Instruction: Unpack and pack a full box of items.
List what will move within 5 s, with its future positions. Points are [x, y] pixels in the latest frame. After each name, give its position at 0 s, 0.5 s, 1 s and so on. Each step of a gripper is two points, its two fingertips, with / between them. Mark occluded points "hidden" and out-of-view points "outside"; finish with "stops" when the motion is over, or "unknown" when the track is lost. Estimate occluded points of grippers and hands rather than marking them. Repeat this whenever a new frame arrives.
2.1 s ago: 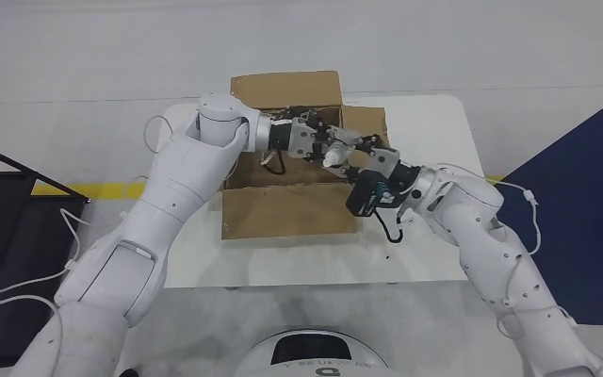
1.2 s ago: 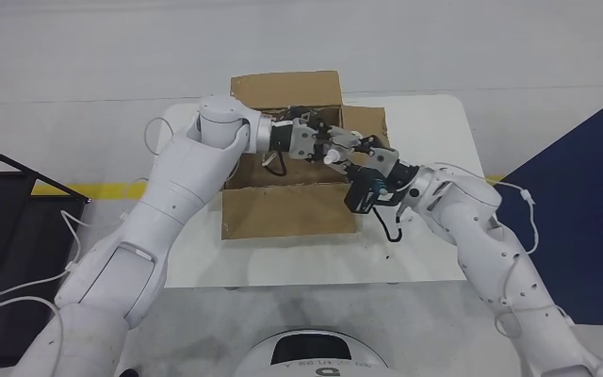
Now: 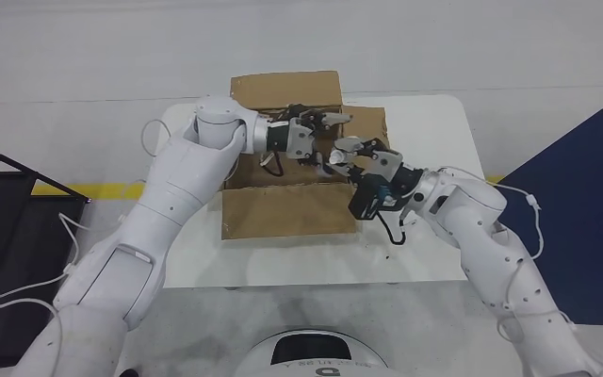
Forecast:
small clear bottle with white cap: [339, 155] [393, 144] [421, 146] [416, 156] [409, 164] [406, 169] [402, 173] [400, 175] [400, 175] hidden hidden
robot's left gripper: [334, 171]/[350, 115] [317, 160]/[321, 101] [295, 155]/[280, 98] [295, 156]/[280, 99] [295, 156]/[280, 99] [295, 156]/[280, 99] [295, 156]/[280, 99] [295, 156]/[280, 99] [289, 149]/[269, 94] [196, 152]/[146, 111] [196, 152]/[146, 111]
robot's right gripper: [328, 153]/[334, 139] [376, 138]/[387, 125] [415, 135]/[427, 125] [415, 142]/[425, 135] [406, 151]/[415, 144] [402, 157]/[411, 151] [394, 164]/[411, 152] [407, 152]/[431, 134] [384, 165]/[430, 110] [307, 160]/[335, 97] [296, 161]/[321, 105]

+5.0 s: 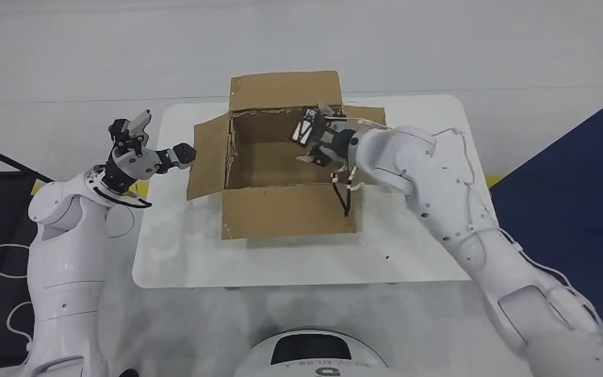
cardboard box: [288, 156] [288, 163] [288, 171] [288, 175] [287, 181] [286, 191] [286, 194] stops
robot's right gripper: [296, 161]/[321, 105] [282, 189]/[291, 136] [285, 210]/[280, 157] [282, 203]/[282, 148] [285, 222]/[280, 169] [290, 237]/[277, 184] [297, 215]/[287, 159] [298, 215]/[287, 159] [297, 221]/[287, 165] [304, 230]/[299, 183] [313, 235]/[311, 202]

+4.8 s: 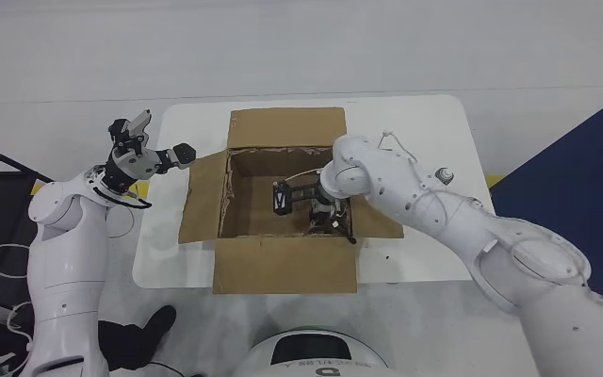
small grey packet: hidden hidden hidden hidden hidden hidden [288, 171] [350, 179] [406, 206] [414, 218] [413, 219]
robot's right gripper: [309, 234]/[307, 196] [316, 236]/[315, 203] [314, 222]/[313, 203] [313, 227]/[310, 204] [319, 233]/[317, 210] [311, 216]/[311, 215] [284, 172]/[284, 171] [358, 168]/[359, 167] [409, 203]/[410, 203] [418, 215]/[419, 214] [413, 218]/[417, 215]

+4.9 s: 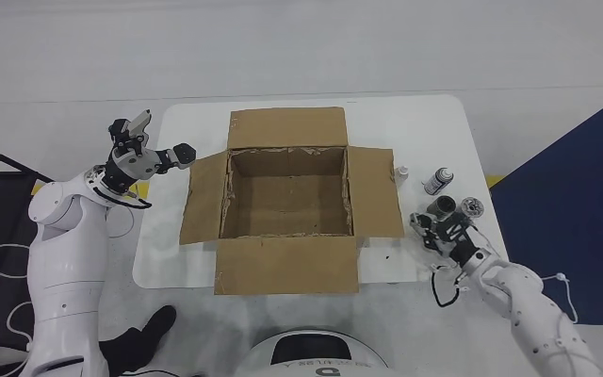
small grey packet: [415, 220] [405, 218] [405, 218] [405, 218] [405, 218] [405, 218] [405, 218] [407, 215] [411, 210] [415, 205] [392, 197]
robot's right gripper: [416, 217]/[416, 216] [403, 232]/[432, 206] [401, 235]/[442, 193] [399, 236]/[440, 193] [392, 238]/[429, 195] [391, 221]/[409, 202] [391, 226]/[419, 197] [402, 213]/[404, 210] [420, 213]/[421, 212] [429, 202]/[431, 201] [399, 204]/[400, 203]

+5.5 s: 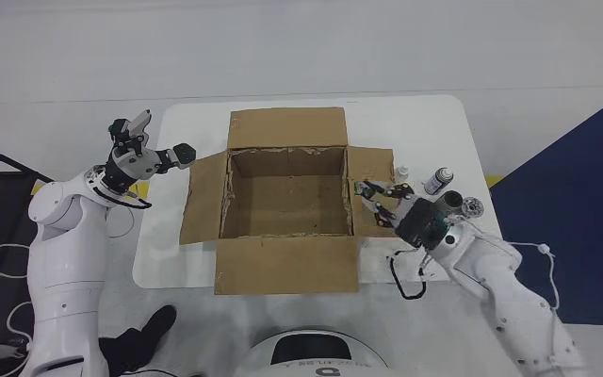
small grey packet: [362, 188] [271, 194] [261, 179] hidden hidden hidden hidden hidden hidden hidden hidden
shiny silver jar: [469, 208] [469, 208] [469, 208] [469, 208] [469, 208] [470, 206] [470, 203] [468, 196] [432, 193] [388, 192] [339, 189]
robot's right gripper: [360, 185]/[361, 183] [270, 190]/[271, 189] [254, 201]/[263, 172] [355, 153]/[403, 126] [468, 203]/[527, 205] [456, 214]/[484, 214] [458, 204]/[494, 206] [453, 193]/[486, 194] [470, 186]/[482, 187] [461, 178]/[476, 171] [325, 186]/[334, 172]

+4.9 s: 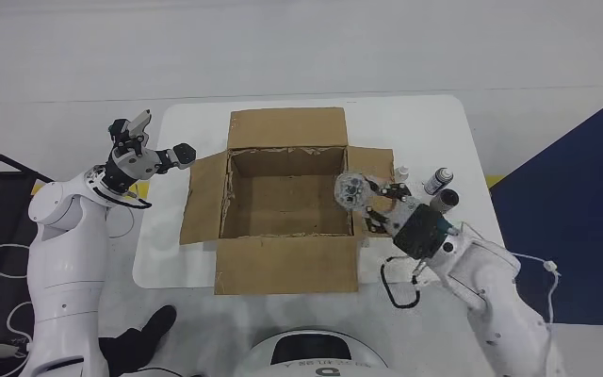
shiny silver jar: [352, 191] [285, 180] [281, 185] hidden [287, 190] stops
dark grey cylinder: [444, 202] [444, 202] [444, 202] [444, 202] hidden hidden hidden [443, 202] [445, 198] [462, 182] [480, 167]
robot's right gripper: [347, 189]/[357, 175] [285, 181]/[291, 168] [291, 187]/[296, 176] [290, 191]/[298, 171] [299, 153]/[319, 128] [448, 174]/[485, 169] [453, 193]/[479, 190] [449, 194]/[472, 192] [444, 193]/[460, 191] [459, 193]/[460, 193] [497, 166]/[498, 166]

